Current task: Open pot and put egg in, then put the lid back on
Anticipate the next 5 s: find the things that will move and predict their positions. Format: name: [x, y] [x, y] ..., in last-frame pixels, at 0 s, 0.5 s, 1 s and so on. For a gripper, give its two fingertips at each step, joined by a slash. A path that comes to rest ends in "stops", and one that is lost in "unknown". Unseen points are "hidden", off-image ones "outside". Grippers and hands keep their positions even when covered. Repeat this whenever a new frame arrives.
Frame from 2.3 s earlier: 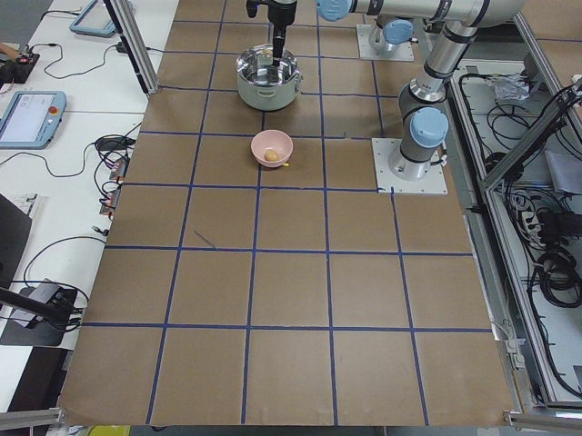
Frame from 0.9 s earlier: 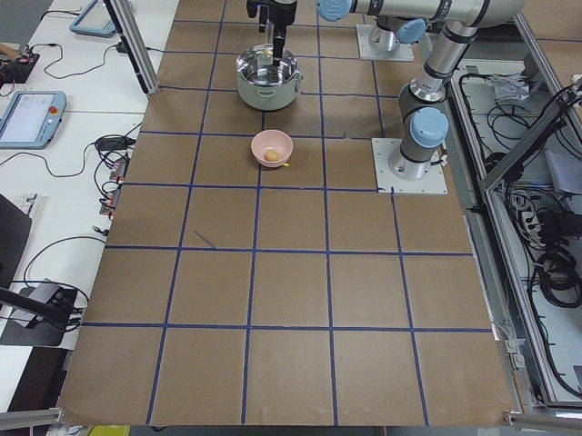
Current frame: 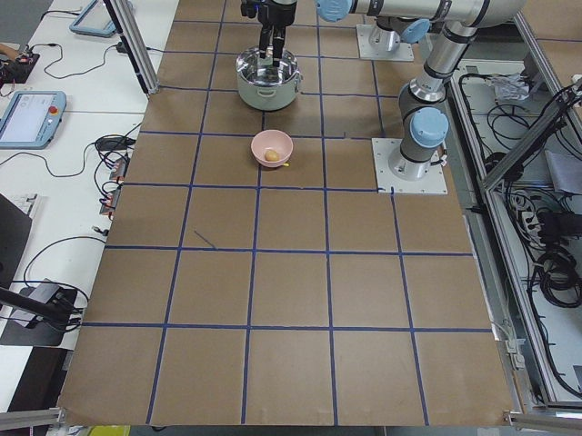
glass pot lid: [266, 64] [266, 64] [266, 63] [269, 38] [272, 13] [274, 0] stops
robot's left gripper: [276, 67]/[277, 49] [276, 67]/[277, 49] [275, 68]/[277, 51] [276, 98]/[274, 79] [270, 130]/[269, 111] [268, 148]/[268, 130] [272, 156]/[272, 137] [275, 158]/[274, 140] stops
robot's right gripper: [263, 60]/[267, 49] [265, 63]/[268, 54] [265, 59]/[267, 52] [264, 25]/[266, 18] outside outside stops

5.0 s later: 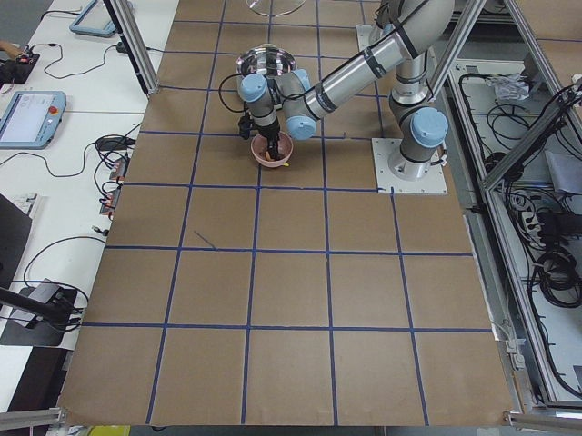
brown egg: [271, 155] [271, 155] [271, 155] [271, 155] [271, 155] [271, 155] [271, 155] [271, 155] [271, 154] [269, 137] [268, 120]
robot's left gripper: [278, 160]/[278, 141] [279, 159]/[279, 143] [280, 159]/[279, 143] [278, 159]/[278, 143] [272, 160]/[272, 143] [272, 161]/[272, 145] [273, 161]/[273, 145] [273, 161]/[273, 147] [273, 159]/[273, 150] [272, 158]/[272, 149] [265, 147]/[265, 137]

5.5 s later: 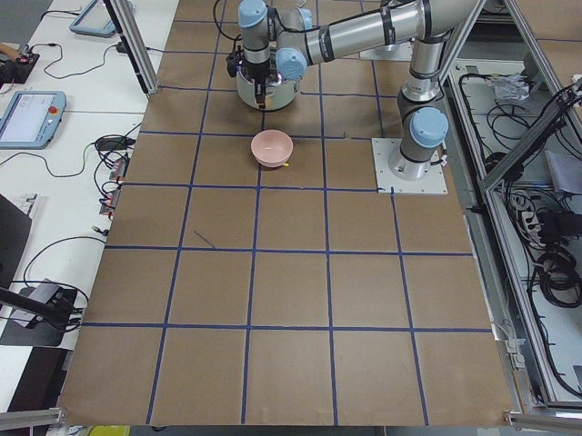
glass pot lid: [276, 0] hidden hidden hidden hidden hidden hidden hidden hidden [264, 60] [264, 61]
brown egg: [266, 102] [268, 78] hidden hidden hidden hidden hidden [272, 81] hidden hidden hidden
robot's left gripper: [263, 112]/[263, 102] [267, 75]/[268, 67] [270, 72]/[270, 65] [269, 79]/[269, 72] [270, 83]/[271, 76] [270, 81]/[270, 74] [269, 72]/[270, 61] [277, 56]/[277, 40] [284, 54]/[284, 38] [276, 60]/[278, 43] [273, 64]/[276, 47]
robot's right gripper: outside outside outside outside outside outside outside outside [275, 35]/[276, 28] [265, 53]/[267, 47] [263, 59]/[265, 53]

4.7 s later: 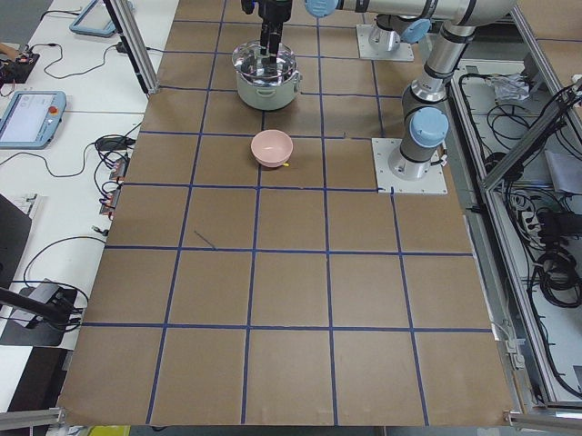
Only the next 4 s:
robot's right gripper: [263, 56]/[265, 49] [264, 60]/[266, 54] [266, 61]/[267, 54] [266, 61]/[267, 54] [266, 61]/[267, 54] [266, 62]/[268, 55] [266, 61]/[267, 54] [264, 53]/[266, 43] [255, 12]/[260, 2]

